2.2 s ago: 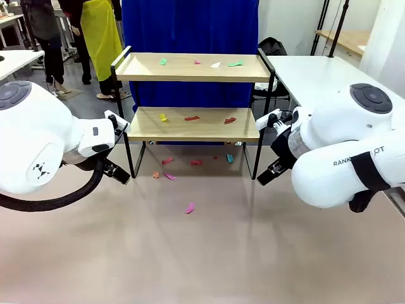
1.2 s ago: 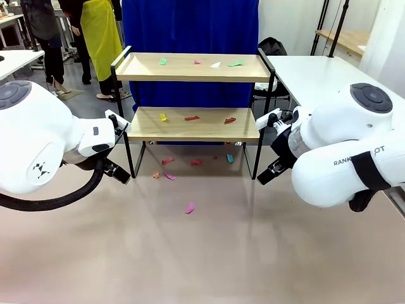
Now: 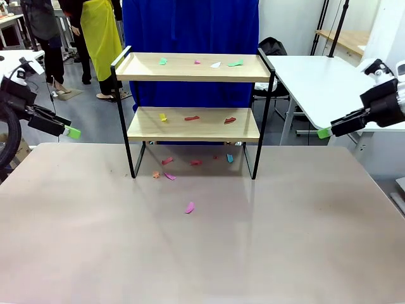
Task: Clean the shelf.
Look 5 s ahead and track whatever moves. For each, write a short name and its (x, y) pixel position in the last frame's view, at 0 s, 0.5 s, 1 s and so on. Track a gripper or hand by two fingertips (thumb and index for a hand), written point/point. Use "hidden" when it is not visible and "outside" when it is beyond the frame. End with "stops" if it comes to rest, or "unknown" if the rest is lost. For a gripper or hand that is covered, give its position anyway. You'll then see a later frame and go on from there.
teal microfiber duster: hidden hidden hidden hidden hidden hidden hidden hidden hidden (107, 70) (108, 80)
hand on the left: outside outside outside outside outside outside outside outside outside (98, 66)/(92, 77) (98, 81)/(92, 89)
robot's left gripper: (78, 136)/(70, 125) (75, 136)/(67, 124) (84, 124)/(83, 115) (79, 122)/(79, 110) (67, 126)/(71, 111) (60, 124)/(64, 107) stops
robot's right gripper: (332, 126)/(319, 134) (330, 123)/(316, 131) (327, 103)/(320, 107) (332, 110)/(329, 118) (344, 107)/(341, 115) stops

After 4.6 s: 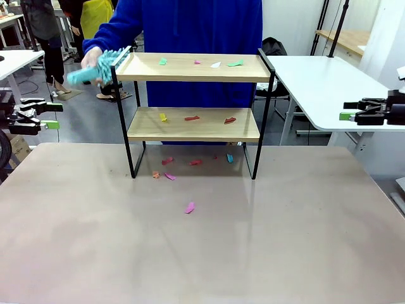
teal microfiber duster: (104, 68) (109, 83) (109, 79) (107, 73) (105, 72) (106, 74) (106, 75) (106, 75) (106, 76) stops
hand on the left: (92, 67)/(87, 79) (99, 85)/(93, 92) (99, 83)/(92, 90) (94, 79)/(88, 87) (91, 79)/(85, 87) (90, 81)/(85, 90) (90, 83)/(85, 91) stops
robot's left gripper: (59, 125)/(62, 108) (59, 125)/(62, 108) (59, 125)/(62, 108) (47, 103)/(50, 87) (30, 63)/(20, 55) (47, 79)/(25, 73) (47, 79)/(26, 72) (77, 74)/(51, 66) (91, 94)/(63, 85) (100, 102)/(72, 94) (92, 104)/(83, 101)

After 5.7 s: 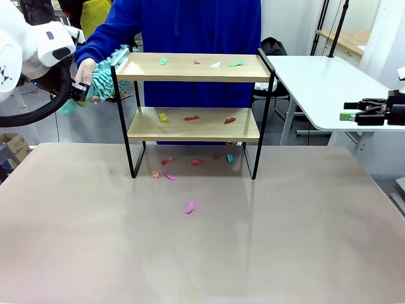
teal microfiber duster: (101, 80) (99, 82) (90, 88) (69, 100) (48, 112) (39, 138) (48, 186) (52, 186) stops
hand on the left: (85, 87)/(79, 93) (80, 84)/(75, 88) (77, 83)/(72, 85) outside outside outside outside outside (166, 51)/(157, 52) (154, 48)/(148, 57) (153, 49)/(148, 57)
robot's left gripper: (84, 103)/(80, 102) (80, 104)/(76, 103) (81, 105)/(77, 104) (67, 105)/(62, 104) outside outside outside outside stops

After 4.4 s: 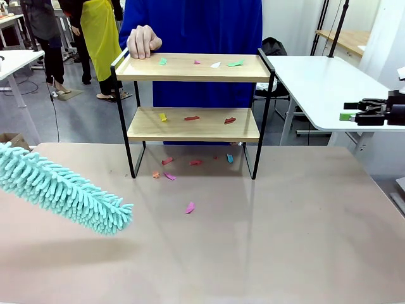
teal microfiber duster: (52, 186) (52, 186) (52, 186) (99, 136) (146, 87) (184, 20) (209, 21) (234, 20) (255, 15) (264, 35) (260, 48)
robot's left gripper: outside outside outside outside (42, 94)/(43, 91) (135, 31)/(130, 30) (133, 29)/(128, 28) (228, 23)/(220, 24) (260, 28)/(253, 29) (271, 49)/(265, 50) (273, 61)/(267, 62)

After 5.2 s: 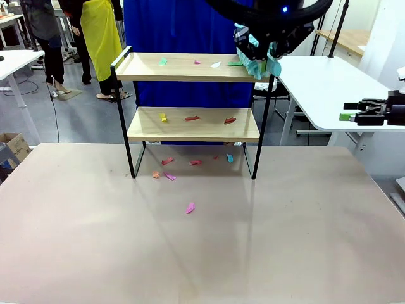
teal microfiber duster: (257, 52) (256, 57) (227, 58) (165, 53) (116, 45) (101, 37) (91, 18) (111, 18) (131, 76) (131, 155) (111, 206)
short green paper scrap: (163, 61) (163, 61) (163, 61) (130, 73) (97, 110) (97, 173) (97, 198) (97, 198) (97, 198) (97, 198) hidden
small pink paper scrap: (197, 62) (197, 62) hidden hidden hidden (111, 168) stops
white paper scrap: (216, 65) (216, 65) hidden hidden hidden (150, 183) stops
long green paper scrap: (235, 63) (235, 63) hidden hidden hidden (113, 112) hidden hidden hidden hidden hidden
robot's left gripper: (271, 67)/(265, 68) (270, 73)/(264, 74) (240, 73)/(234, 73) (151, 73)/(146, 72) (78, 56)/(71, 53) (78, 50)/(72, 47) (77, 37)/(71, 34) (51, 21)/(47, 19) (47, 75)/(47, 71) (39, 144)/(42, 140) (29, 173)/(32, 169)

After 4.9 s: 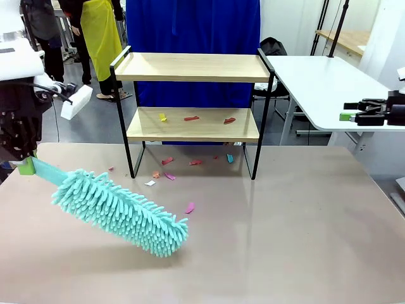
teal microfiber duster: (111, 206) (112, 205) (112, 205) (112, 205) (112, 205) (112, 205) (113, 204) (143, 176) (178, 145) (194, 134) (214, 118)
hand on the right: outside outside outside (207, 89)/(206, 101) (208, 100)/(206, 109) (209, 105)/(206, 113) (209, 105)/(206, 113) (209, 105)/(206, 113) (209, 105)/(206, 113) outside outside
robot's left gripper: (28, 172)/(32, 168) (29, 172)/(32, 168) (29, 171)/(32, 168) (29, 171)/(32, 168) (29, 171)/(32, 168) (29, 171)/(32, 168) (29, 171)/(32, 168) (66, 165)/(67, 161) (141, 145)/(137, 142) (161, 140)/(157, 138) (181, 133)/(177, 131)

